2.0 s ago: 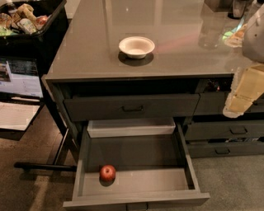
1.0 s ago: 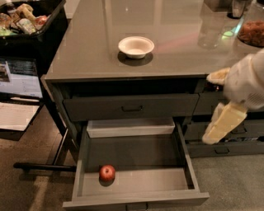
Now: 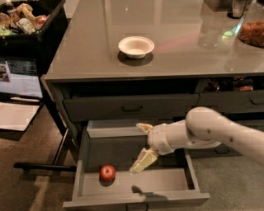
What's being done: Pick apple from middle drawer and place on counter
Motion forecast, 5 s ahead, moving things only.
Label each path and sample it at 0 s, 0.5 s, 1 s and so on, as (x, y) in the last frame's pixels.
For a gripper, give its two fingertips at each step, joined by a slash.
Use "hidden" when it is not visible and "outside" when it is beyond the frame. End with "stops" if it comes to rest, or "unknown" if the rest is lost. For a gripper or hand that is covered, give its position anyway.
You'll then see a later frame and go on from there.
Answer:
red apple: (108, 173) (108, 173) (108, 173) (108, 173) (108, 173) (108, 173) (108, 173) (108, 169) (111, 170) (118, 163) (130, 151)
robot gripper: (132, 171)/(137, 125) (121, 167)/(130, 125) (118, 168)/(127, 127) (116, 173)/(125, 132) (111, 179)/(119, 141) (106, 183)/(113, 149) (104, 185)/(109, 156) (105, 179)/(109, 160) (107, 180)/(112, 161) (114, 173)/(118, 154) (127, 162)/(130, 142)

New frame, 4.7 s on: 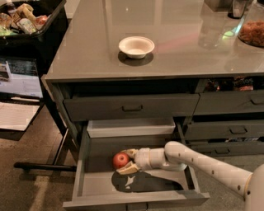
red apple: (121, 161) (135, 146) (152, 129) (166, 107) (164, 82) (161, 70) (159, 64) (159, 62) (159, 61) stops
robot gripper: (118, 171)/(121, 152) (132, 158)/(134, 137) (150, 142)/(150, 118) (164, 121)/(163, 96) (160, 96)/(163, 71) (154, 81)/(162, 62) (151, 74)/(162, 58) (150, 71)/(162, 57) (150, 70)/(163, 56) stops

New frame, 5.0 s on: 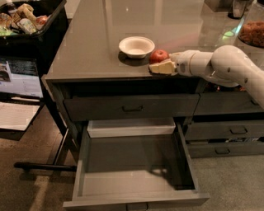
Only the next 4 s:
red apple: (160, 60) (165, 49) (168, 45) (169, 45) (170, 45) (175, 48) (180, 52) (184, 54) (184, 54)
robot gripper: (150, 68)/(163, 56) (154, 58)/(168, 45) (157, 54)/(171, 42) (157, 53)/(172, 42) (158, 52)/(173, 42) (164, 54)/(177, 45) (169, 57)/(182, 48) (173, 59)/(185, 50) (173, 59)/(186, 50)

